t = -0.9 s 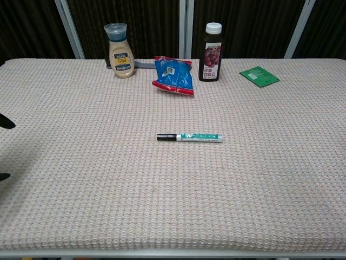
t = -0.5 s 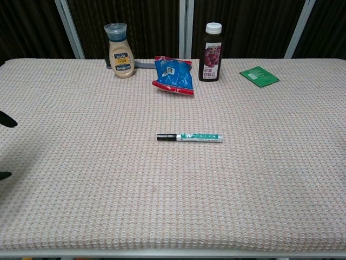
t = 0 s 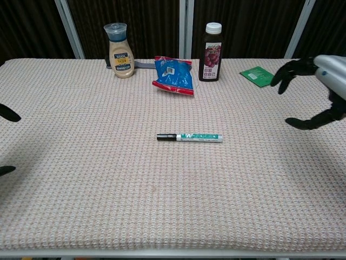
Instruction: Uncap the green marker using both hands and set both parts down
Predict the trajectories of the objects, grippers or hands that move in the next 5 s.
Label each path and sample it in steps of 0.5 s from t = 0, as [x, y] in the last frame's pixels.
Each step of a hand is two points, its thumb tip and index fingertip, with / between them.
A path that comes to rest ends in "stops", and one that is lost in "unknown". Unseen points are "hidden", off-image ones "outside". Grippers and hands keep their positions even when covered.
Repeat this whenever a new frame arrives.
green and white marker: [197, 138] [197, 138] [197, 138] [197, 138] [197, 138] [197, 139] [198, 138] [204, 131] [215, 99] [210, 84] [204, 85]
black marker cap: [167, 138] [167, 138] [167, 138] [167, 138] [167, 139] [167, 140] [168, 141] [173, 136] [183, 100] [176, 81] [171, 84]
left robot hand: [16, 168]/[21, 119] [16, 165]/[21, 117] [16, 165]/[21, 118] [16, 166]/[21, 119] [15, 167]/[20, 120] [16, 169]/[20, 122] [16, 170]/[22, 124] [19, 171]/[25, 125] [59, 136]/[65, 94] [119, 103]/[123, 74] [141, 96]/[144, 75]
right robot hand: [285, 120]/[271, 86] [223, 122]/[209, 102] [217, 137]/[205, 123] [213, 141]/[203, 128] [212, 144]/[203, 132] [211, 146]/[203, 135] [211, 144]/[204, 134] [216, 136]/[210, 126] [227, 105]/[223, 95] [221, 91]/[218, 80] [215, 93]/[212, 81]

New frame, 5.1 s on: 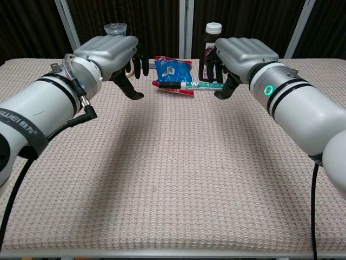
green and white marker: [203, 86] [194, 84] [189, 89] [185, 91] [184, 94] [186, 95] [195, 95] [213, 104] [220, 118] [219, 136] [219, 136]
black marker cap: [170, 85] [160, 82] [155, 89] [151, 91] [151, 94] [149, 97] [135, 100] [115, 111] [105, 125] stops
left robot hand: [144, 96]/[146, 75] [146, 100]/[147, 83] [148, 99]/[147, 84] [149, 99]/[148, 88] [147, 101]/[145, 91] [145, 103]/[142, 94] [130, 106]/[127, 99] [111, 116]/[107, 109] [101, 128]/[99, 112] [90, 112]/[91, 86] [15, 151]/[16, 109]
right robot hand: [215, 94]/[211, 82] [205, 92]/[202, 80] [201, 96]/[196, 85] [197, 98]/[192, 87] [196, 101]/[191, 90] [198, 101]/[194, 91] [209, 102]/[205, 91] [226, 111]/[223, 101] [231, 121]/[227, 113] [244, 114]/[237, 94] [345, 138]/[344, 103]

